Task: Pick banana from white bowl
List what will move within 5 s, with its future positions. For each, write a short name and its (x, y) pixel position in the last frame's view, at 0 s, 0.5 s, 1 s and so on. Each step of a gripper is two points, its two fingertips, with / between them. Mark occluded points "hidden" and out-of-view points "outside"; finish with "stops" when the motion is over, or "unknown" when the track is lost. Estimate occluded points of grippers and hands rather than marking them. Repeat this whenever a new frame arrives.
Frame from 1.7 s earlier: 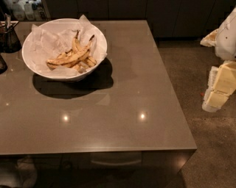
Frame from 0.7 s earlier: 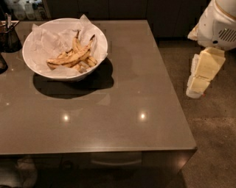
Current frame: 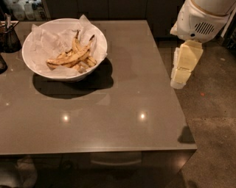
robot gripper: (177, 87)/(176, 71) (156, 75)/(155, 60) (136, 65)/(133, 51) (126, 61)/(124, 47) (114, 57)/(111, 44) (101, 54)/(98, 41) (92, 54)/(88, 40) (86, 55)/(83, 41) (81, 56)/(78, 42) (78, 55)/(76, 41) (75, 56)/(74, 42)

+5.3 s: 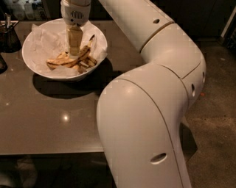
robot gripper: (73, 58)/(73, 44) (70, 60)/(70, 46) (67, 62)/(68, 48) (65, 64)/(67, 50) (64, 66)/(66, 51) (63, 67)/(65, 52) (63, 68)/(66, 53) (65, 68)/(67, 56) (67, 67)/(68, 58) stops

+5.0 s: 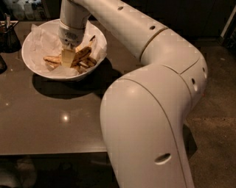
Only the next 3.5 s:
spotted ripe banana: (72, 57) (73, 54) (74, 54) (74, 56) (74, 58) (75, 74) (76, 75) (79, 82)
robot gripper: (66, 67)/(67, 59) (67, 65)/(69, 57) (68, 65)/(69, 57) (68, 68)/(69, 59) (69, 69)/(70, 61) (69, 87)/(70, 77) (70, 89)/(71, 79) (72, 96)/(73, 85)

